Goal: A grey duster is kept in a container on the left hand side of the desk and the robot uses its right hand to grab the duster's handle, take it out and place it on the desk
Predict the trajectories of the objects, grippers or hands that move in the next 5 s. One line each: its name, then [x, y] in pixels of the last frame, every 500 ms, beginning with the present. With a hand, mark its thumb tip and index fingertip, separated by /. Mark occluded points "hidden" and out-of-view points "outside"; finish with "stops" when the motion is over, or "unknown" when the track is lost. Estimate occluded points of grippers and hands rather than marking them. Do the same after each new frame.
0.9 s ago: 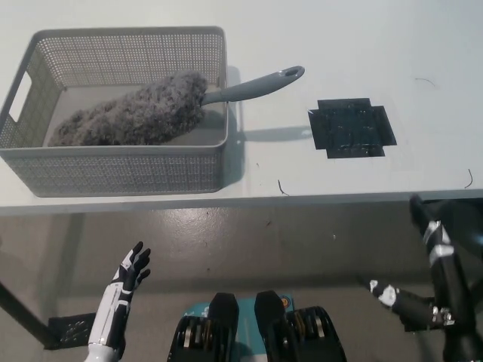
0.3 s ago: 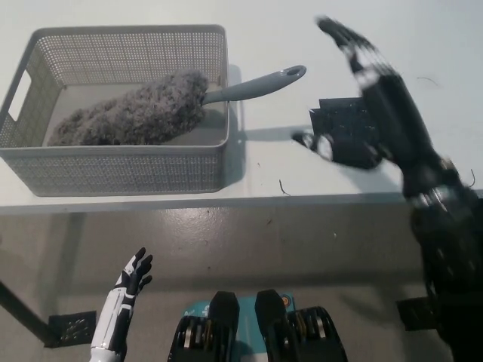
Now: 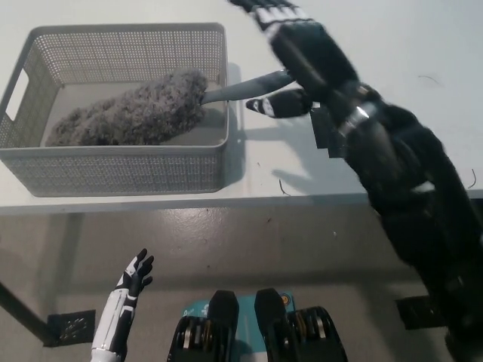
grey fluffy duster: [166, 107] [167, 105] [166, 104] [164, 103] [142, 89] [157, 71] [168, 46] hidden hidden [402, 20] [394, 49]
left hand: [151, 279]/[145, 250] [152, 273]/[147, 245] [156, 267]/[152, 240] [160, 267]/[157, 240] [163, 267]/[160, 240] [164, 268]/[161, 242] [164, 270]/[161, 243] [165, 277]/[163, 244] [159, 287]/[158, 251] [146, 300]/[145, 265] [144, 298]/[140, 262]
right hand: [247, 105]/[229, 0] [262, 91]/[228, 13] [275, 98]/[242, 21] [269, 98]/[239, 21] [261, 131]/[239, 68] [274, 123]/[260, 83] [281, 102]/[271, 83] [305, 33]/[307, 23] [376, 28]/[376, 10] [449, 107]/[442, 89] [464, 122]/[455, 103]

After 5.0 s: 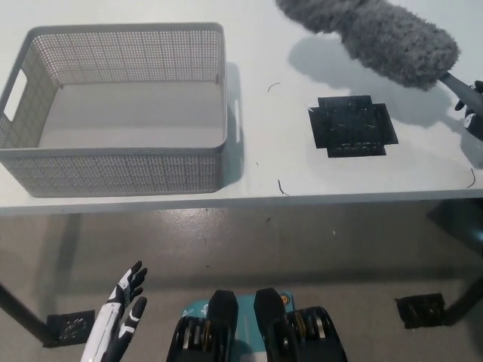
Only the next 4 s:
grey fluffy duster: [397, 44] [345, 106] [350, 67] [377, 70] [393, 84] stops
left hand: [144, 299]/[140, 262] [145, 293]/[142, 256] [143, 292]/[141, 255] [140, 292]/[140, 257] [138, 295]/[139, 259] [140, 293]/[140, 262] [145, 289]/[144, 262] [154, 287]/[153, 261] [165, 282]/[164, 256]
right hand: [466, 124]/[456, 109] [445, 97]/[442, 25] [456, 81]/[460, 16] outside outside outside [356, 356]/[359, 256] [329, 360]/[340, 283] [315, 355]/[340, 276]

